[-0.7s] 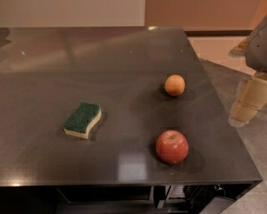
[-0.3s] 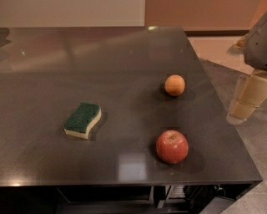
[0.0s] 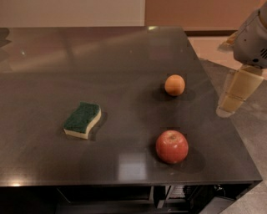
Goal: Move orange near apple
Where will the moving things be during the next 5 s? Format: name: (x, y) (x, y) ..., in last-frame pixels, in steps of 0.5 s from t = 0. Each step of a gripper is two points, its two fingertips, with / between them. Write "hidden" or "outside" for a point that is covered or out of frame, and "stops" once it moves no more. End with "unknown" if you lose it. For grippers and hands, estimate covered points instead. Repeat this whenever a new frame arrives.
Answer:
orange: (175, 85) (175, 85) (175, 85) (175, 85) (175, 85) (175, 86) (174, 87) (176, 88) (182, 87) (188, 96) (189, 109)
robot gripper: (223, 113)/(220, 48) (206, 105)/(206, 49) (195, 101)/(198, 52) (188, 100)/(193, 57) (181, 102)/(186, 62) (177, 99)/(181, 70) (174, 97)/(175, 77) (176, 96)/(176, 80) (184, 97)/(181, 79) (194, 106)/(184, 86) (199, 120)/(183, 99)

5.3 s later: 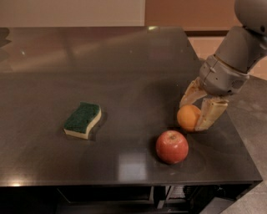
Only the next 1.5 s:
orange: (189, 118) (188, 124) (187, 129) (186, 128)
robot gripper: (199, 129)/(182, 107) (198, 135)/(179, 113) (197, 140)/(179, 117) (196, 140)/(178, 117)

